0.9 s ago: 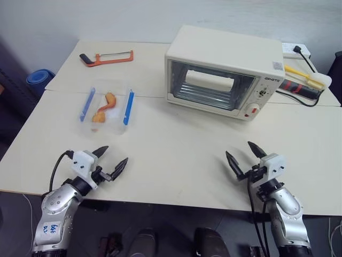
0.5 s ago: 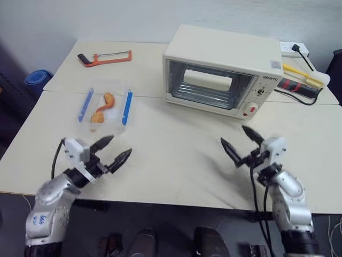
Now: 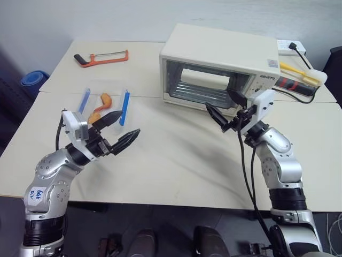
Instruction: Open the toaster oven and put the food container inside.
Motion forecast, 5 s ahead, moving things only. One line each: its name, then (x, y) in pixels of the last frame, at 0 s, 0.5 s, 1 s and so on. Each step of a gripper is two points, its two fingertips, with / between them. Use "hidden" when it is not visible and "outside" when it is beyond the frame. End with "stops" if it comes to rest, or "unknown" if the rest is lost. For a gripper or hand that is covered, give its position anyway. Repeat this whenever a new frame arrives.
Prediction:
clear food container with blue clips, holding chicken: (104, 107) (98, 107) (98, 107) (98, 107) (96, 106) (100, 105) (101, 105) (101, 105) (102, 106) (103, 107) (105, 106)
glass toaster oven door with white handle: (205, 86) (200, 85) (199, 85) (198, 93) (197, 97) (196, 104) (193, 122) (192, 126) stops
left gripper: (123, 111)/(141, 129) (128, 115)/(144, 132) (130, 112)/(146, 129) (125, 101)/(140, 115) (138, 80)/(144, 85) (162, 75)/(164, 77) (170, 113)/(170, 115) (128, 119)/(142, 129) (103, 120)/(110, 135) (94, 120)/(91, 137) (103, 119)/(100, 124)
right gripper: (227, 89)/(206, 103) (216, 87)/(196, 101) (221, 83)/(199, 97) (215, 100)/(195, 113) (211, 109)/(190, 123) (215, 119)/(197, 137) (248, 140)/(229, 158) (234, 128)/(219, 152) (221, 126)/(209, 152) (214, 130)/(203, 156) (215, 135)/(203, 162)

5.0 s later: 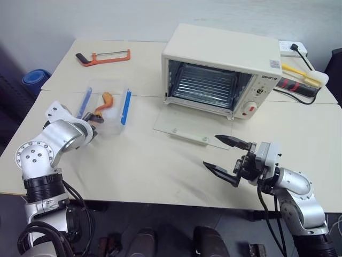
clear food container with blue clips, holding chicken: (105, 106) (104, 116) (137, 115) (169, 113) (194, 110) (193, 114) (197, 114) (196, 105) (200, 89) (197, 81) (194, 80)
glass toaster oven door with white handle: (194, 126) (192, 126) (192, 126) (192, 126) (192, 126) (190, 126) (193, 126) (191, 125) (191, 124) (189, 123) (187, 122)
left gripper: (103, 119)/(100, 124) (88, 122)/(87, 125) (117, 115)/(116, 118) (147, 109)/(146, 112) (171, 104)/(169, 107) (170, 91)/(169, 95) (133, 134)/(133, 135) (180, 124)/(180, 125) (184, 100)/(185, 102) (171, 102)/(172, 104) (142, 110)/(149, 124)
right gripper: (215, 135)/(203, 162) (214, 135)/(202, 161) (227, 139)/(211, 163) (239, 143)/(221, 164) (248, 145)/(227, 164) (246, 148)/(224, 168) (210, 155)/(207, 161) (203, 128)/(203, 130) (211, 107)/(210, 109) (219, 114)/(218, 116) (225, 132)/(224, 134)

